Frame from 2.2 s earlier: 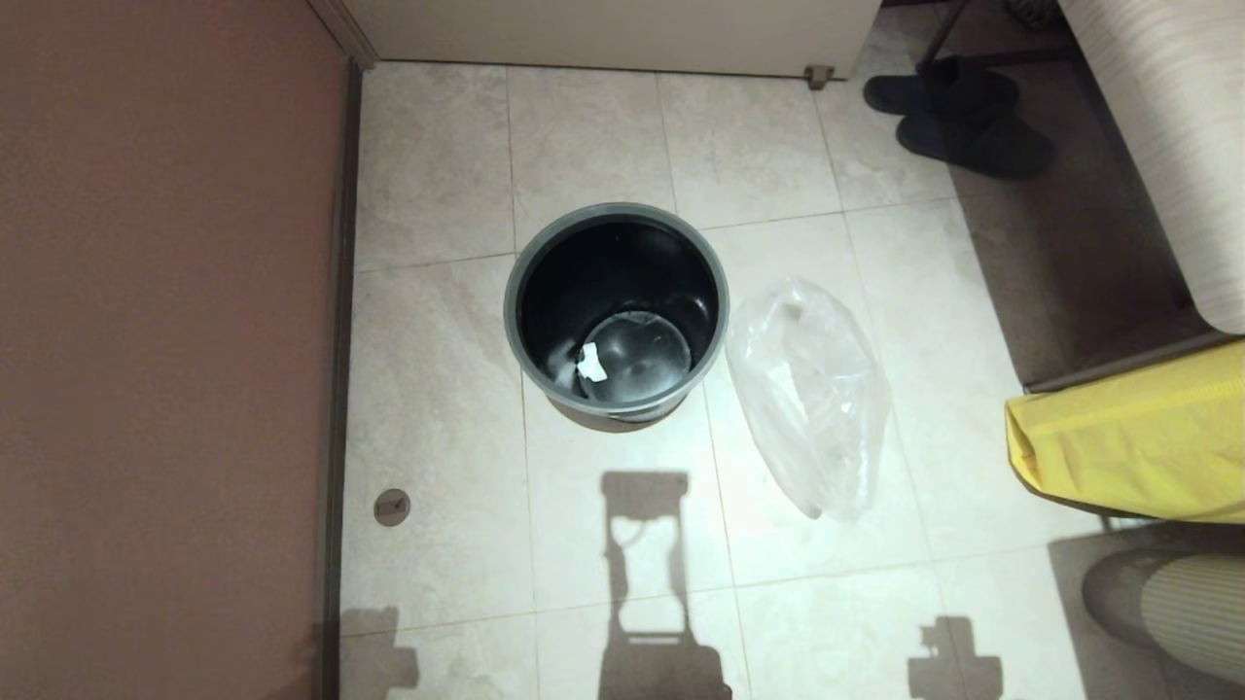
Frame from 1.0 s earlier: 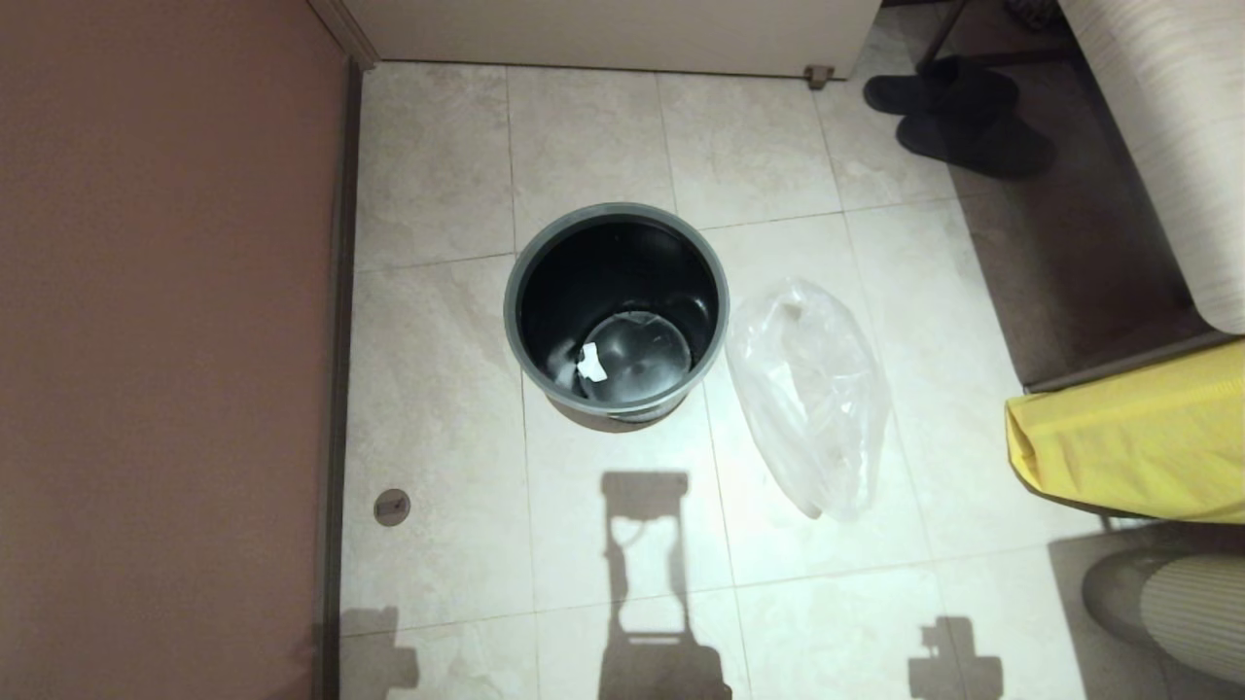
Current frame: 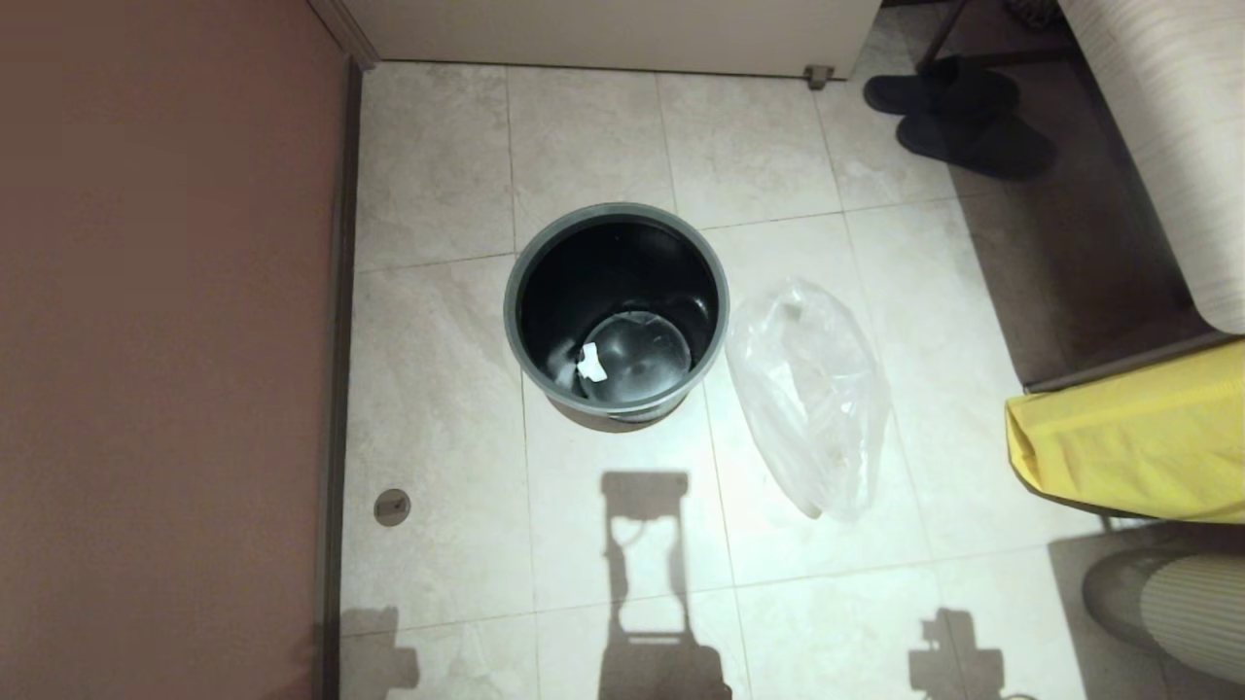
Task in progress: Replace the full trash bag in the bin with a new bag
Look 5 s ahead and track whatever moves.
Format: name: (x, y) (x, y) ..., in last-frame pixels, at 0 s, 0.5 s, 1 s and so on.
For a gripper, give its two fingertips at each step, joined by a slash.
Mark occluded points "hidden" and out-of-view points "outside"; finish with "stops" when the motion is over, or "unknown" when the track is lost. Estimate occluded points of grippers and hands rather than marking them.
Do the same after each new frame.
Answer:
clear plastic trash bag: (809, 395) (809, 395) (809, 395) (809, 395) (809, 395) (809, 395) (809, 395) (809, 395) (813, 382) (818, 366) (823, 350)
robot's right gripper: outside outside outside (1179, 370)/(1181, 370) (995, 373)/(996, 373) (863, 362)/(876, 360) (812, 357)/(857, 340) (817, 333)/(875, 313) (818, 346)/(865, 328) (843, 340)/(844, 339) (865, 286)/(867, 286)

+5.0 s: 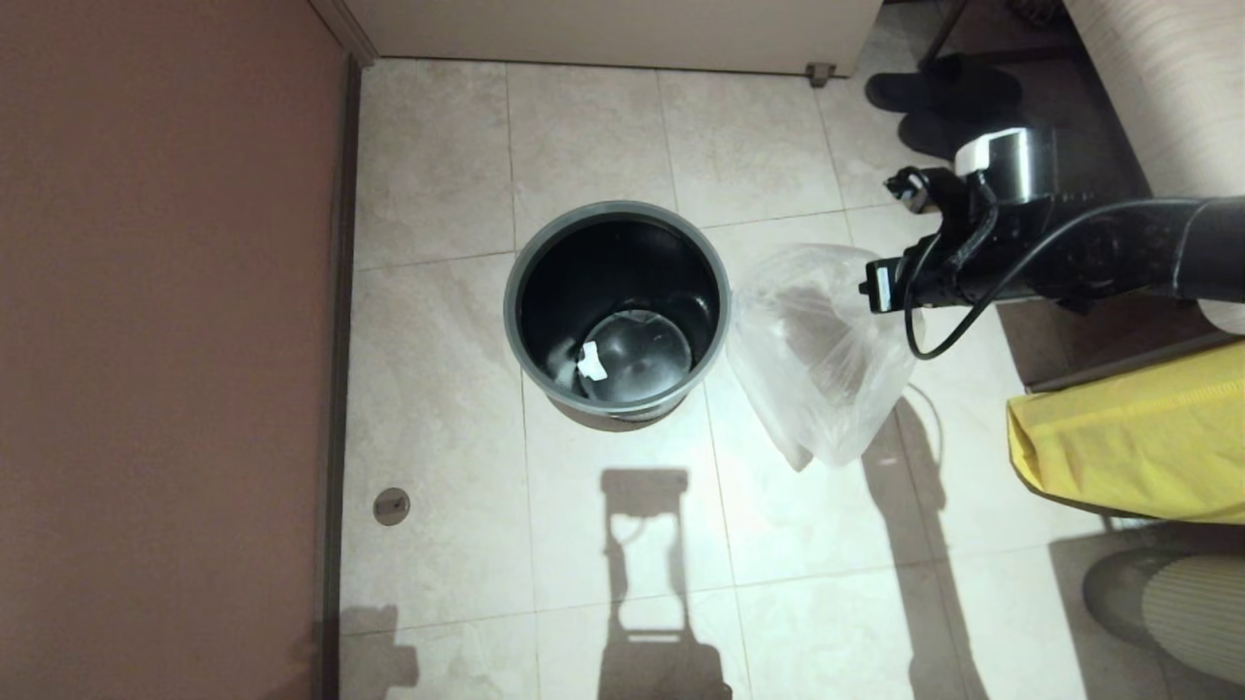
clear plastic trash bag: (823, 350) (867, 253) (914, 156) (781, 156) (647, 156) (582, 182) (603, 257) (607, 289) (608, 297) stops
robot's right gripper: (865, 286)/(867, 286) (921, 171)/(922, 171) outside outside outside (638, 65)/(638, 68) (629, 146)/(630, 148) (632, 187)/(633, 189) (634, 218)/(635, 219) stops

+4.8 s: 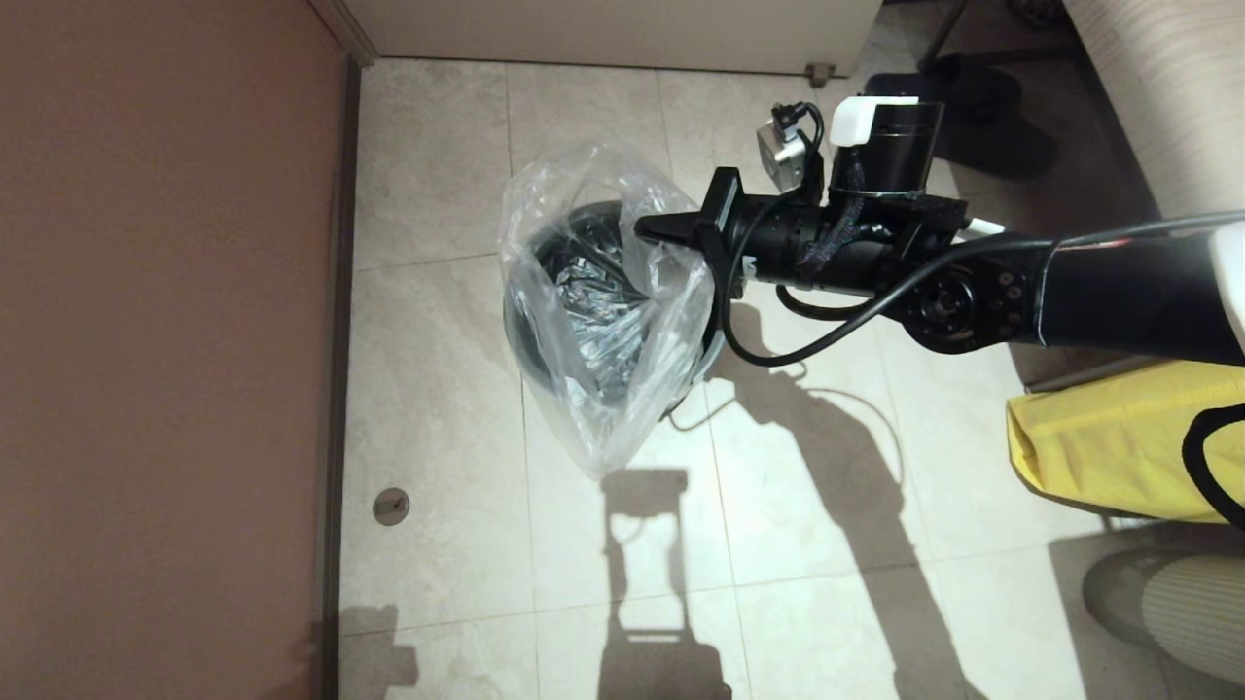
clear plastic trash bag: (609, 303) (612, 306) (624, 315) (638, 320) (638, 317) stops
robot's right gripper: (633, 223)/(634, 224) (638, 224)/(640, 226) (635, 239)/(671, 272) (656, 287)/(713, 312) (647, 266)/(717, 287) (651, 271)/(729, 268) (678, 293)/(760, 277) (707, 248)/(798, 257) (744, 226)/(843, 241) (799, 259)/(905, 270) (896, 300)/(1011, 320)

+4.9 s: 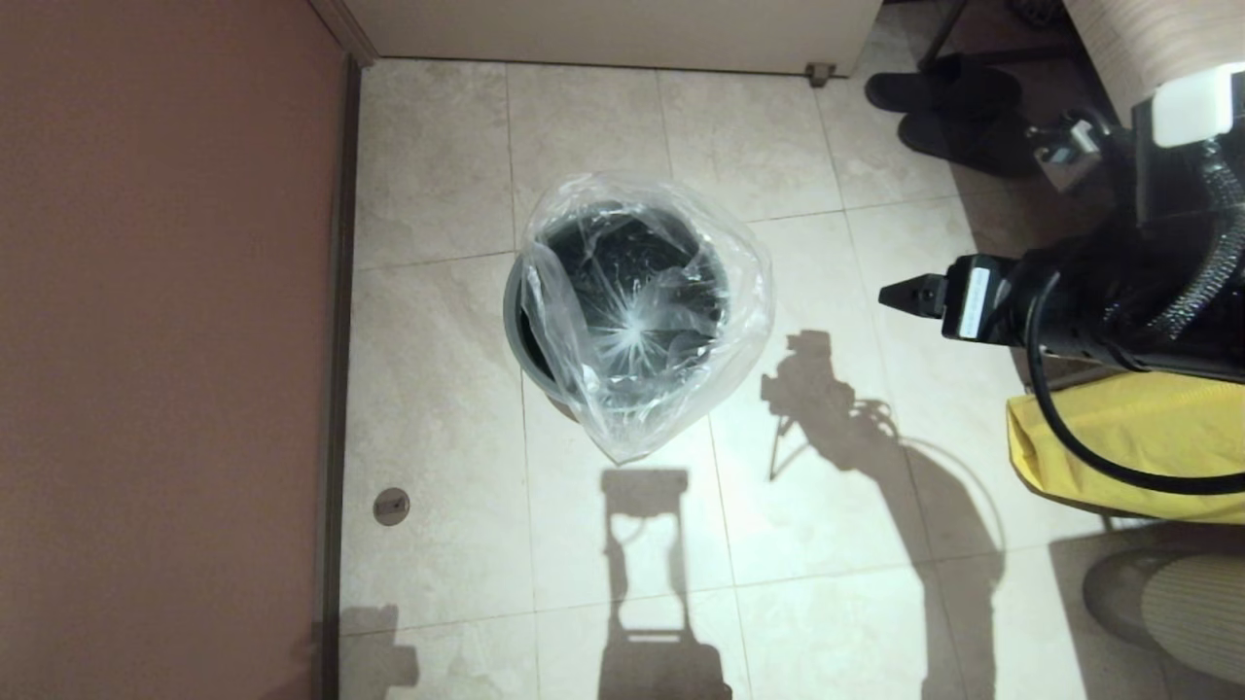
robot's left gripper: outside outside outside outside (111, 620)/(114, 621) (306, 434)/(308, 434) (461, 346)/(463, 346) (507, 307)/(508, 307) (515, 293)/(532, 290) (494, 311)/(556, 301) (521, 300)/(523, 299)
robot's right gripper: (883, 291)/(997, 307) (1025, 347)/(1106, 364) (1134, 411)/(1137, 411) (1225, 513)/(1228, 514) outside outside outside outside (1243, 583)/outside (1237, 586)/(1239, 587) (1220, 559)/(1223, 560)

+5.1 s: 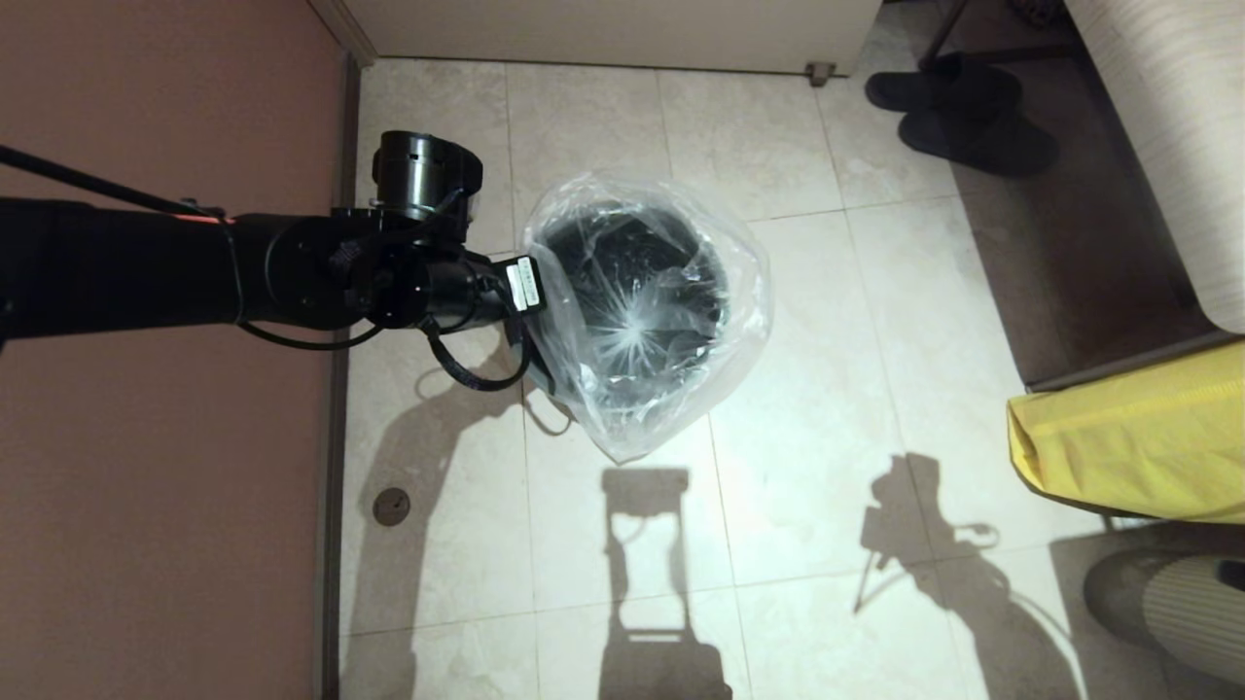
clear plastic trash bag: (642, 311) (638, 311) (636, 311) (636, 311) (636, 311) (647, 309) (667, 307) stops
black round trash bin: (617, 311) (617, 311) (617, 311) (617, 311) (617, 311) (626, 309) (652, 305) stops
robot's left gripper: (519, 300)/(521, 299) (504, 302)/(505, 302) (471, 331)/(472, 331) (490, 294)/(492, 294) (500, 304)/(552, 295) (513, 302)/(562, 294) (536, 297)/(537, 296) (532, 308)/(534, 308) (516, 333)/(517, 333) (517, 355)/(518, 355) (542, 354)/(543, 354)
robot's right gripper: (1219, 561)/(1222, 562) (1218, 571)/(1220, 572) (1222, 573)/(1224, 573) (1220, 579)/(1222, 580) (1208, 588)/(1210, 589) (1200, 590)/(1203, 591) (1191, 593)/(1194, 593) (1196, 593)/(1199, 594) (1198, 592)/(1200, 593) (1158, 548)/(1160, 549) (966, 409)/(968, 410)

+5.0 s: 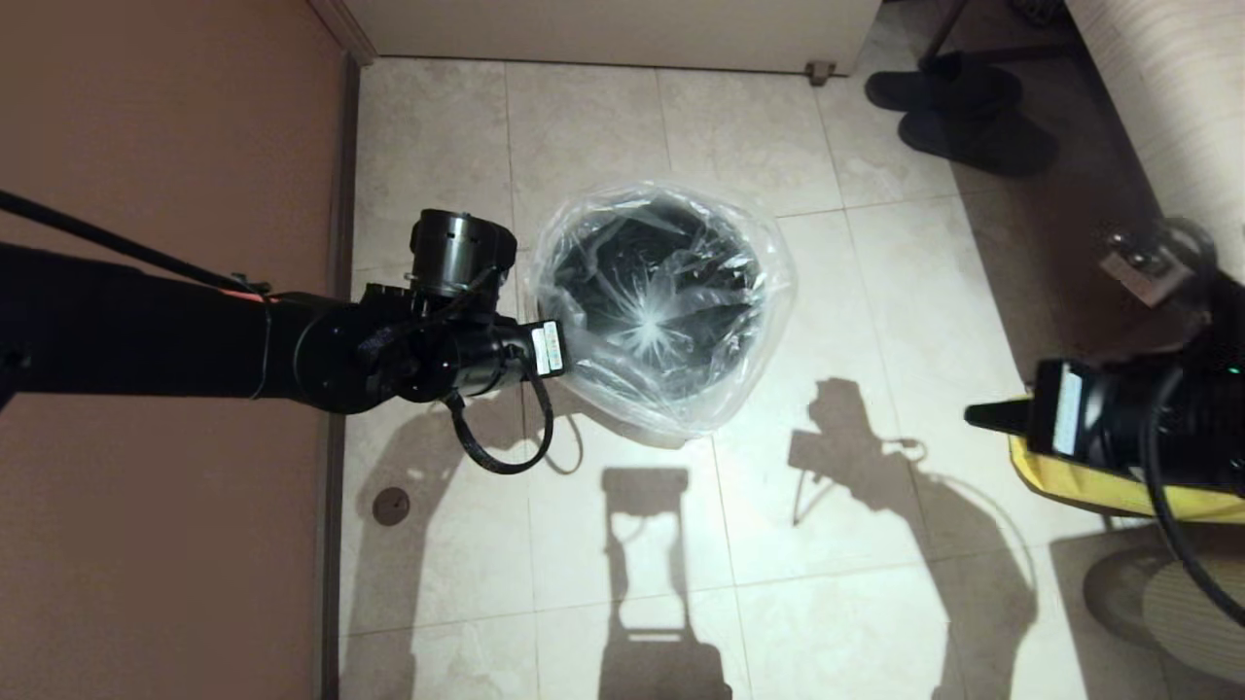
robot's left gripper: (542, 354)/(543, 354) (566, 368)/(567, 367) (560, 394)/(561, 394) (569, 395)/(571, 395) (569, 409)/(571, 409) (565, 415)/(567, 415) (569, 405)/(570, 404) (563, 411)/(565, 411) (559, 404)/(560, 404) (548, 401)/(550, 401) (531, 393)/(555, 388)
robot's right gripper: (966, 409)/(968, 410) (810, 306)/(812, 307) (773, 289)/(775, 289) (779, 305)/(780, 305) (771, 323)/(773, 323) (780, 317)/(781, 317) (784, 308)/(786, 308) (783, 319)/(785, 319) (768, 336)/(769, 336) (771, 336)/(773, 336) (775, 329)/(777, 329)

